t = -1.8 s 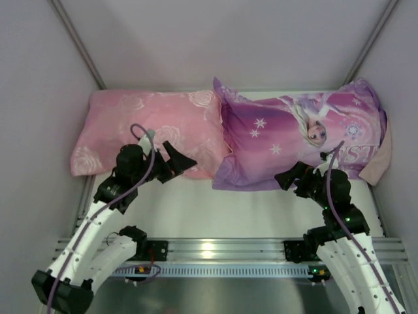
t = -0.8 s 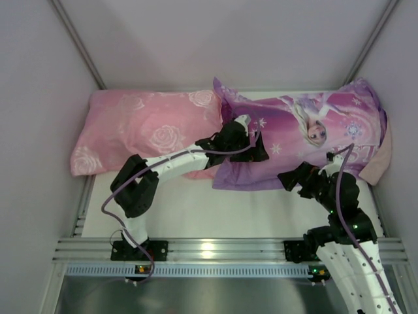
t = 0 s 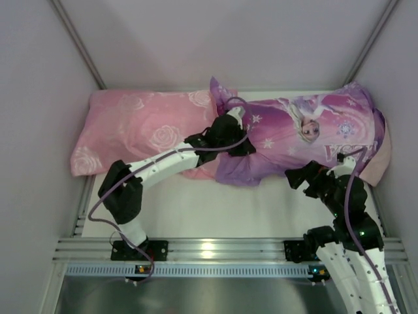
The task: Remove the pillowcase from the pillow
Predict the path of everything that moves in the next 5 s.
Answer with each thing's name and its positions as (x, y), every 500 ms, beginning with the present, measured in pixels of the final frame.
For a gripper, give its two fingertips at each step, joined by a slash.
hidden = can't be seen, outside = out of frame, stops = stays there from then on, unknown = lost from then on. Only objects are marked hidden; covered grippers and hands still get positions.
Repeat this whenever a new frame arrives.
purple and pale pink pillowcase: (300, 136) (259, 145) (220, 151) (212, 144) (227, 177) (236, 199) (251, 202) (263, 199) (267, 192) (272, 185) (276, 176)
robot's left gripper: (254, 150)/(255, 150) (217, 141)/(218, 141) (230, 131)/(230, 131) (232, 121)/(232, 121) (224, 125)/(224, 125) (235, 126)/(235, 126) (275, 111)/(276, 111) (253, 108)/(276, 109) (229, 151)/(234, 152) (253, 171)/(253, 171) (224, 129)/(248, 130)
robot's right gripper: (286, 170)/(306, 177) (292, 158)/(313, 166) (255, 168)/(273, 170) (256, 154)/(276, 155) (266, 134)/(289, 136) (218, 184)/(233, 178) (303, 128)/(323, 143) (320, 124)/(343, 138) (291, 160)/(308, 171) (274, 172)/(290, 181) (258, 180)/(274, 185)

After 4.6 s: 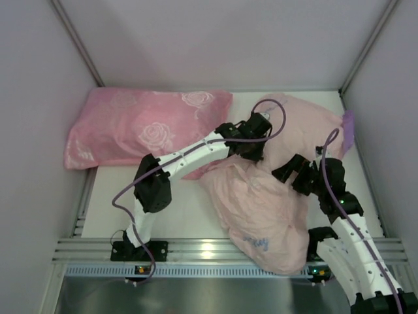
purple and pale pink pillowcase: (276, 182) (276, 174) (276, 173) (276, 173) (276, 173) (276, 173) (278, 172) (278, 172) (278, 172) (268, 168) (256, 164)
white pillow: hidden hidden hidden hidden hidden hidden (276, 171) (276, 171) (276, 171) (265, 169) (253, 166)
robot's left gripper: (259, 158)/(259, 158) (207, 137)/(231, 138) (189, 193)/(205, 191) (203, 196)/(217, 194) (208, 195)/(224, 194) (209, 196)/(224, 194) (210, 193)/(225, 191) (212, 158)/(235, 156) (201, 163)/(222, 163) (215, 191)/(215, 191) (206, 219)/(206, 219)
robot's right gripper: (271, 172)/(287, 181) (258, 180)/(276, 182) (232, 195)/(252, 185) (238, 183)/(260, 177) (230, 183)/(253, 175) (234, 183)/(246, 178) (254, 180)/(254, 179) (251, 183)/(252, 183) (252, 183)/(252, 183) (251, 184)/(251, 184) (254, 171)/(254, 171)

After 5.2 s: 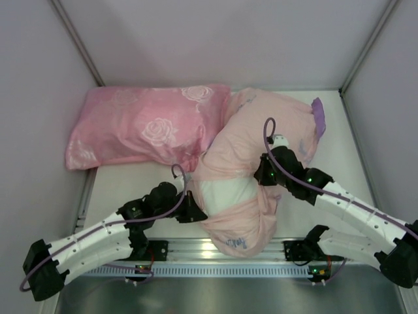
purple and pale pink pillowcase: (257, 164) (279, 185) (283, 192) (280, 192) (280, 192) (280, 192) (280, 192) (279, 192) (277, 191) (278, 188) (278, 187)
white pillow: (253, 166) (276, 184) (282, 189) (280, 188) (279, 188) (278, 188) (278, 188) (278, 188) (276, 188) hidden hidden
robot's left gripper: (207, 218)/(207, 218) (213, 193)/(213, 193) (198, 170)/(214, 169) (208, 198)/(224, 200) (210, 209)/(211, 209) (192, 231)/(193, 231) (197, 183)/(219, 183) (198, 193)/(209, 193) (197, 222)/(197, 222) (203, 219)/(203, 219) (205, 216)/(205, 216)
robot's right gripper: (255, 174)/(255, 174) (243, 201)/(243, 201) (232, 211)/(232, 211) (231, 212)/(231, 212) (232, 211)/(232, 211) (233, 205)/(233, 205) (233, 206)/(233, 206) (234, 206)/(235, 206) (232, 207)/(233, 207) (197, 229)/(213, 215) (204, 212)/(222, 203)

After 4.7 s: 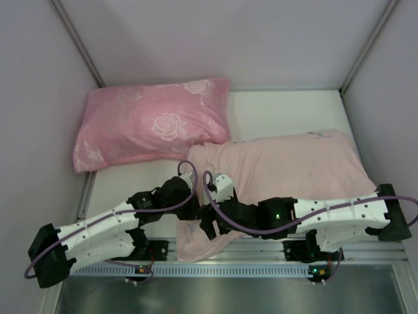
purple and pale pink pillowcase: (278, 187) (278, 187) (278, 187) (278, 184) (281, 181) (283, 179) (283, 178) (284, 176) (286, 172) (280, 179) (287, 178)
robot's left gripper: (205, 217)/(205, 217) (205, 216)/(205, 216) (206, 216)/(206, 216) (206, 209)/(206, 209) (207, 209)/(207, 209) (209, 210)/(209, 210) (207, 215)/(207, 215) (210, 213)/(210, 213) (215, 214)/(215, 214) (205, 216)/(205, 216) (216, 214)/(216, 214)
robot's right gripper: (201, 225)/(218, 212) (203, 212)/(219, 203) (196, 219)/(208, 210) (198, 212)/(210, 207) (214, 199)/(228, 191) (217, 190)/(235, 182) (215, 198)/(220, 196) (222, 189)/(223, 188) (226, 181)/(227, 181) (244, 156)/(244, 157) (214, 202)/(226, 193)

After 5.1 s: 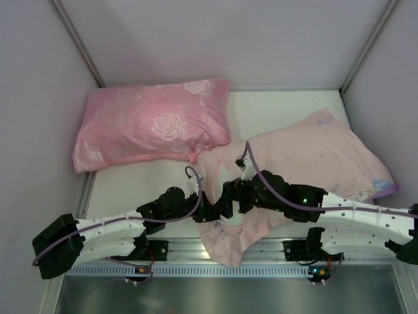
purple and pale pink pillowcase: (291, 177) (292, 177) (295, 178) (295, 176) (299, 173) (301, 169) (301, 172) (303, 175) (306, 174) (306, 173) (298, 172)
white pillow: (291, 174) hidden hidden (297, 173) (300, 171) (302, 168) (303, 168) (306, 170) (304, 168) (302, 167) (297, 164)
robot's left gripper: (224, 216)/(224, 216) (224, 215)/(224, 215) (221, 218)/(221, 218) (219, 215)/(219, 215) (232, 205)/(232, 205) (250, 232)/(250, 232) (220, 204)/(225, 203) (228, 174)/(252, 178) (217, 181)/(217, 181) (212, 181)/(219, 181) (236, 213)/(251, 221)
robot's right gripper: (213, 207)/(230, 197) (219, 207)/(244, 198) (230, 208)/(255, 201) (234, 198)/(236, 198) (250, 187)/(252, 187) (244, 191)/(246, 191) (262, 191)/(264, 191) (266, 204)/(267, 203) (279, 200)/(281, 200) (281, 197)/(282, 197) (254, 191)/(255, 191)

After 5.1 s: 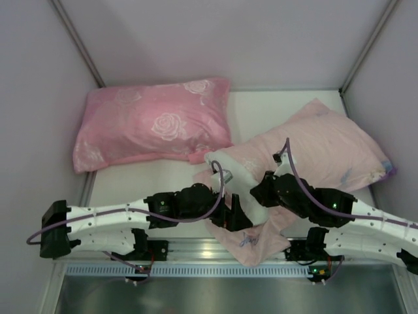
purple and pale pink pillowcase: (297, 171) (293, 171) (292, 168) (291, 165) (285, 160) (261, 151) (269, 133) (276, 133) (273, 133) (257, 134) (261, 136)
white pillow: (296, 164) (291, 162) (287, 160) (282, 159) (266, 157) (226, 160) (252, 163) (257, 170) (259, 170) (269, 167) (270, 168)
robot's left gripper: (236, 216)/(252, 224) (243, 207)/(262, 214) (236, 195)/(237, 195) (229, 189)/(230, 189) (218, 184)/(219, 184) (174, 190)/(175, 190) (239, 225)/(240, 225) (218, 199)/(232, 212) (199, 185)/(206, 186) (237, 197)/(250, 207) (224, 150)/(246, 160)
robot's right gripper: (252, 190)/(253, 190) (245, 185)/(247, 185) (244, 183)/(265, 180) (237, 201)/(257, 194) (257, 183)/(257, 183) (270, 158)/(271, 158) (299, 147)/(304, 150) (297, 147)/(319, 154) (273, 174)/(289, 182) (281, 138)/(300, 146) (288, 169)/(308, 172)

